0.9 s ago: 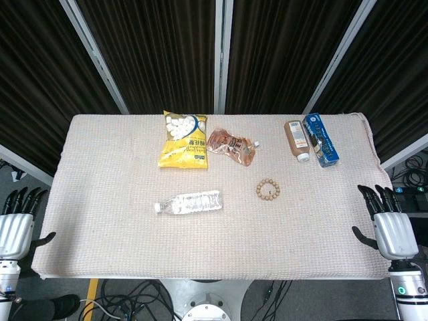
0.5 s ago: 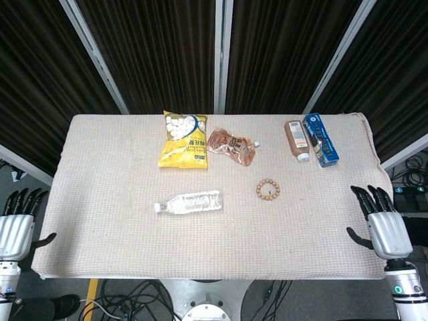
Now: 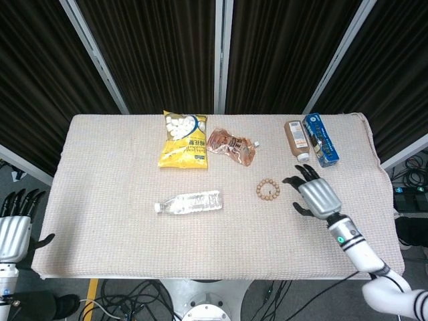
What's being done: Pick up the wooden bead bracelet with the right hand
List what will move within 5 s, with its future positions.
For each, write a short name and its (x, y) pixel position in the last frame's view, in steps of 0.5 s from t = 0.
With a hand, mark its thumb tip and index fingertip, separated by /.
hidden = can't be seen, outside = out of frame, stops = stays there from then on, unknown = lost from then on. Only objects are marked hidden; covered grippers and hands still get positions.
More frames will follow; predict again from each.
wooden bead bracelet: (268, 189) (268, 189) (268, 189) (268, 189) (267, 190) (266, 192) (268, 205) (266, 201) (264, 197) stops
left robot hand: (54, 235)/(45, 192) (53, 235)/(44, 192) (53, 234)/(43, 192) (54, 235)/(44, 192) (55, 234)/(46, 191) (58, 233)/(50, 191) (60, 233)/(53, 191) stops
right robot hand: (294, 203)/(283, 181) (275, 202)/(265, 185) (270, 200)/(265, 190) (270, 199)/(266, 192) (271, 195)/(267, 192) (270, 195)/(265, 193) (262, 211)/(253, 205) (262, 211)/(252, 199) (264, 210)/(255, 196) (267, 209)/(257, 195) (263, 209)/(254, 194)

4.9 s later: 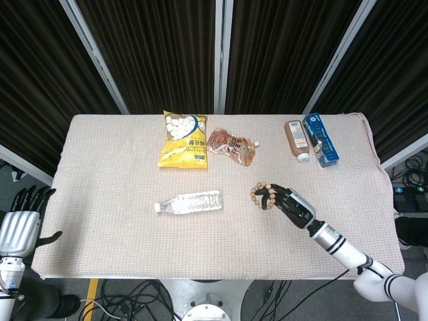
wooden bead bracelet: (263, 195) (261, 200) (263, 201) (264, 202) (265, 203) (273, 203) (277, 203) (278, 202) (275, 197) (273, 192) (266, 189)
right robot hand: (263, 209)/(255, 194) (261, 211)/(252, 197) (263, 211)/(254, 197) (265, 213)/(255, 198) (265, 215)/(255, 199) (273, 215)/(258, 199) (278, 213)/(262, 198) (281, 211)/(264, 195) (278, 209)/(263, 193) (273, 205)/(262, 189) (267, 203)/(260, 191)

